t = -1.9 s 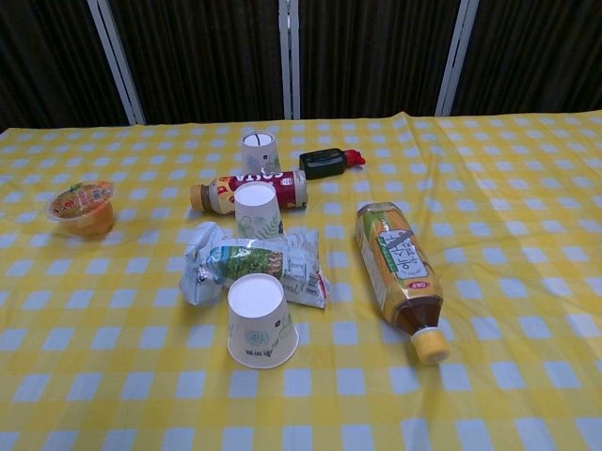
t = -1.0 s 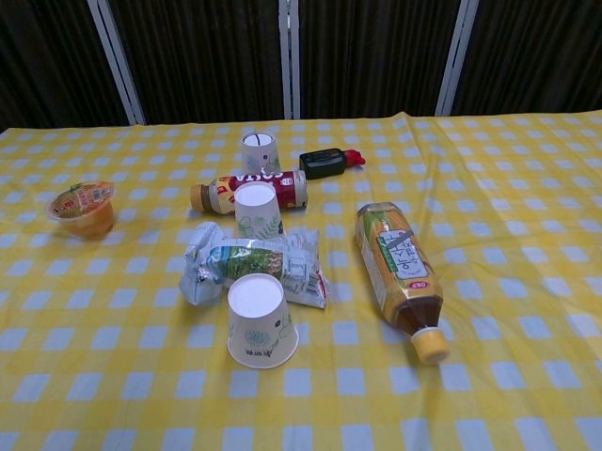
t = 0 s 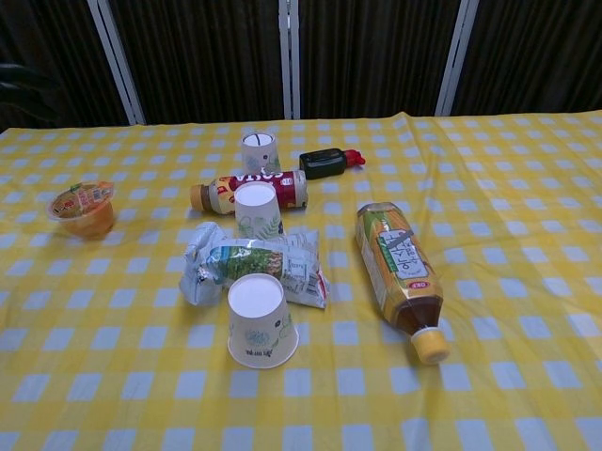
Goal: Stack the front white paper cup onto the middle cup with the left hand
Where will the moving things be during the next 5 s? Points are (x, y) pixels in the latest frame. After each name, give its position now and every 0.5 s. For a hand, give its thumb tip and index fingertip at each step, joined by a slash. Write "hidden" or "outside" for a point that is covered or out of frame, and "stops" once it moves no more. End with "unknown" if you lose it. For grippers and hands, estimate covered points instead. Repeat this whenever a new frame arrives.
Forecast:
white paper cup with blue flower print: (262, 320) (262, 320) (262, 320) (262, 320) (262, 320) (248, 299) (224, 206) (221, 176) (237, 170) (247, 175) (254, 193)
left robot hand: (0, 195)/(58, 117) (66, 280)/(168, 202) (133, 300)/(226, 236) (182, 317)/(265, 262) (214, 319)/(278, 280) (209, 289)/(260, 257) (182, 194)/(230, 161) (185, 164)/(226, 132) (204, 159)/(241, 129) (219, 164)/(252, 135) (199, 160)/(246, 101)

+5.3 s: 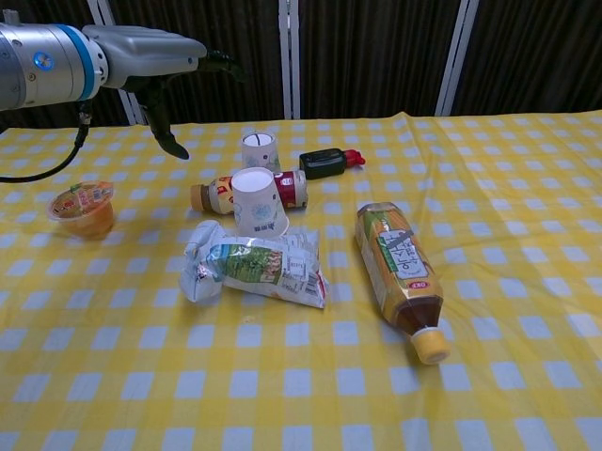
white paper cup with black line mark: (261, 157) (261, 157) (261, 157) (261, 157) (261, 157) (260, 155) (268, 133) (279, 104) (239, 122) (245, 150) (253, 179)
left robot hand: (187, 157)/(243, 81) (184, 144)/(224, 90) (212, 146)/(242, 104) (239, 151)/(266, 112) (247, 158)/(270, 125) (249, 158)/(268, 130) (255, 132)/(276, 104) (259, 97)/(287, 66) (214, 112)/(256, 83) (223, 142)/(262, 115) (227, 159)/(277, 122)

